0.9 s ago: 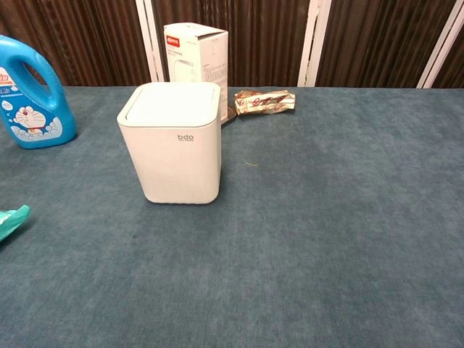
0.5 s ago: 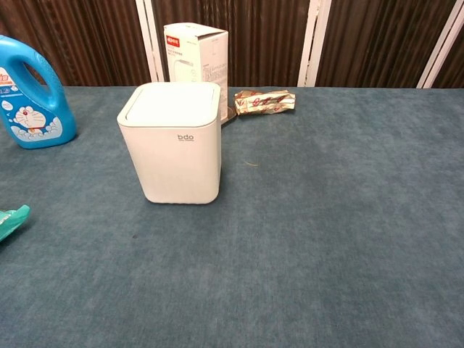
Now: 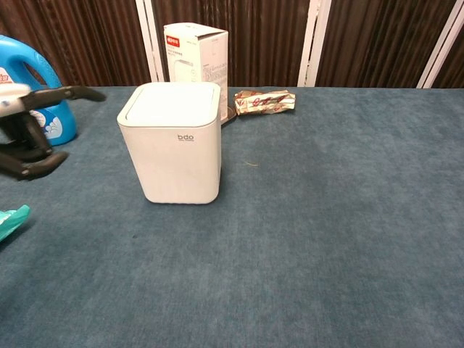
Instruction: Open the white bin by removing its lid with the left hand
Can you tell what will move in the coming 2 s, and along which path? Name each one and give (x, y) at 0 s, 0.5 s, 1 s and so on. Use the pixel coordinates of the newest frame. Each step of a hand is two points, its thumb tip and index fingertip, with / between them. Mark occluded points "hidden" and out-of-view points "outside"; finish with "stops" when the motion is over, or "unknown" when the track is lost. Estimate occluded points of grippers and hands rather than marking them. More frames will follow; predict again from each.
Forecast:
white bin lid: (172, 103) (172, 103) (172, 104) (172, 96) (175, 68)
left robot hand: (67, 154)/(104, 98) (118, 161)/(152, 106) (147, 166)/(180, 113) (114, 157)/(152, 100) (7, 133)/(51, 58)

